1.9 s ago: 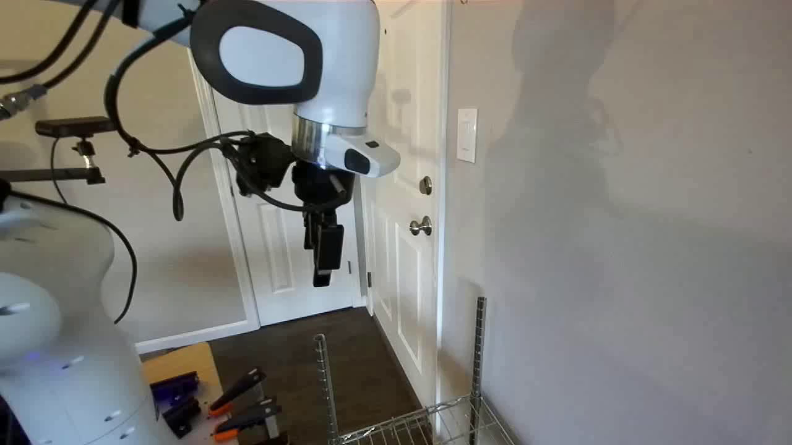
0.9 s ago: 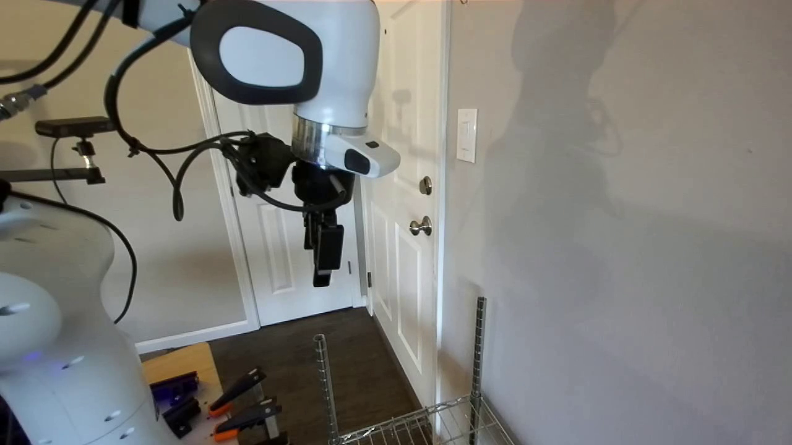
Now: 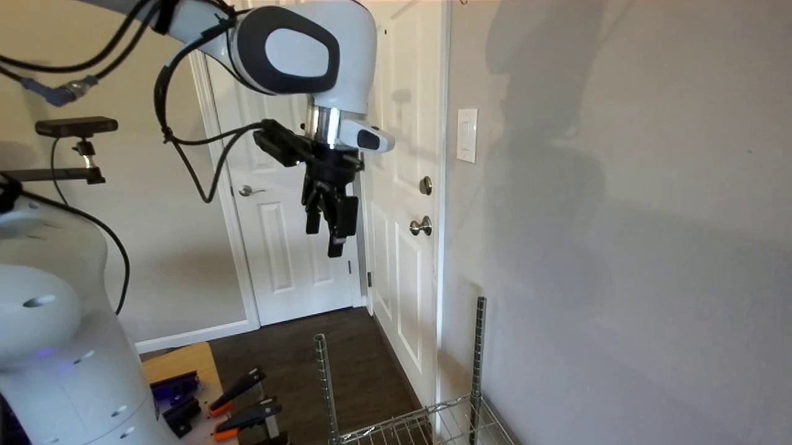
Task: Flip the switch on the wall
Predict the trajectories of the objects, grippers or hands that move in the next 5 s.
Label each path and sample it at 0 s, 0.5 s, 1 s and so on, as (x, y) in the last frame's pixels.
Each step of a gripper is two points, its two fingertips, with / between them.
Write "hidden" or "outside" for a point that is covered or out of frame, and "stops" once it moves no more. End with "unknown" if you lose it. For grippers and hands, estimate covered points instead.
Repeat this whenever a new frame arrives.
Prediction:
gripper: (334, 256)/(314, 236) (383, 230)/(356, 219) (428, 204)/(401, 195) (427, 203)/(401, 193) (436, 192)/(410, 184) (456, 170)/(430, 163) (473, 158)/(448, 148) (476, 143)/(451, 133) (490, 128)/(465, 118) (488, 134)/(467, 122) (463, 129)/(447, 116)

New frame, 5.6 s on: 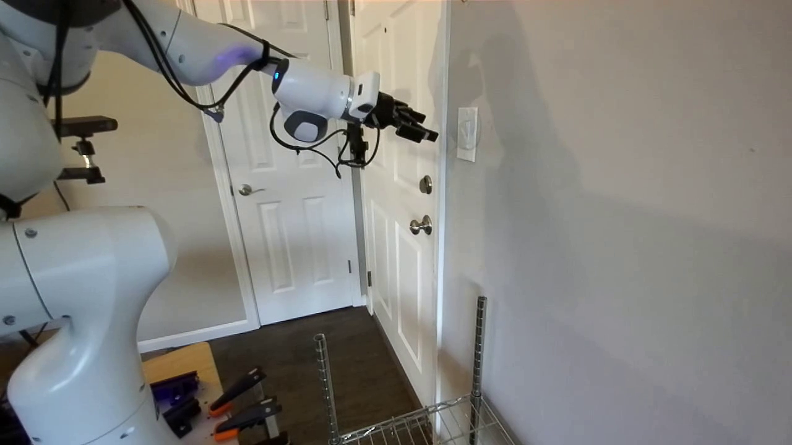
gripper: (436, 138)/(425, 120) (437, 148)/(426, 131) (459, 149)/(448, 132) (465, 140)/(455, 124) (469, 139)/(459, 122) (474, 139)/(464, 120) (472, 159)/(465, 137) (475, 155)/(465, 137) (475, 146)/(464, 129) (483, 133)/(469, 121) (473, 136)/(462, 120)

